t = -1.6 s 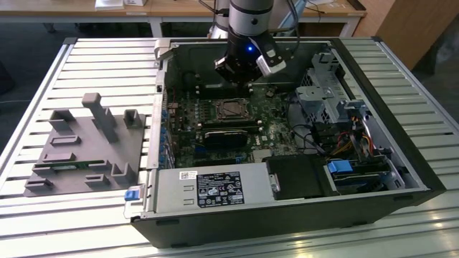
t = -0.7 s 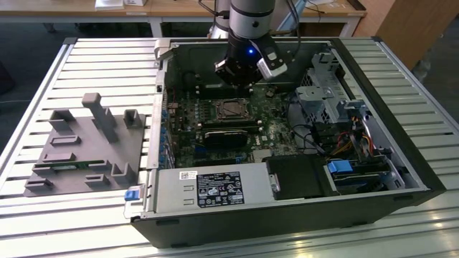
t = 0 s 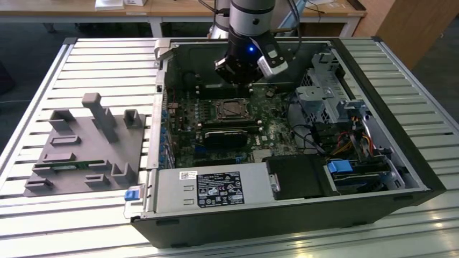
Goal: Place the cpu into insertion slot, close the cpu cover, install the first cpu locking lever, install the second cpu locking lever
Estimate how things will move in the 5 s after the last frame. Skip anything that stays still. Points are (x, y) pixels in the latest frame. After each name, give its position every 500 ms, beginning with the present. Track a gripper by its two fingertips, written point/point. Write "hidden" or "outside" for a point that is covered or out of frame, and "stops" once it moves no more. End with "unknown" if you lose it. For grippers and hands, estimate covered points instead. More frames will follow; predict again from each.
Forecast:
gripper: (239, 97)/(239, 97) (239, 97)/(239, 97) (239, 97)/(239, 97) (240, 99)/(240, 99) (241, 103)/(240, 103) (241, 106)/(241, 106) (241, 107)/(241, 107) stops

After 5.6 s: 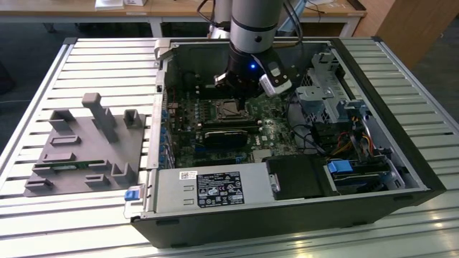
metal cpu locking lever: (242, 112) (240, 112) (239, 112) (239, 112) (238, 113) (237, 113) (235, 114) (234, 114) stops
gripper: (240, 112)/(240, 112) (237, 112)/(237, 112) (236, 113)/(236, 113) (236, 115)/(236, 115) (236, 116)/(235, 116) (231, 116)/(230, 116) (227, 118)/(227, 118) (226, 119)/(226, 119) (225, 119)/(225, 119) (225, 120)/(225, 121) (224, 122)/(224, 122)

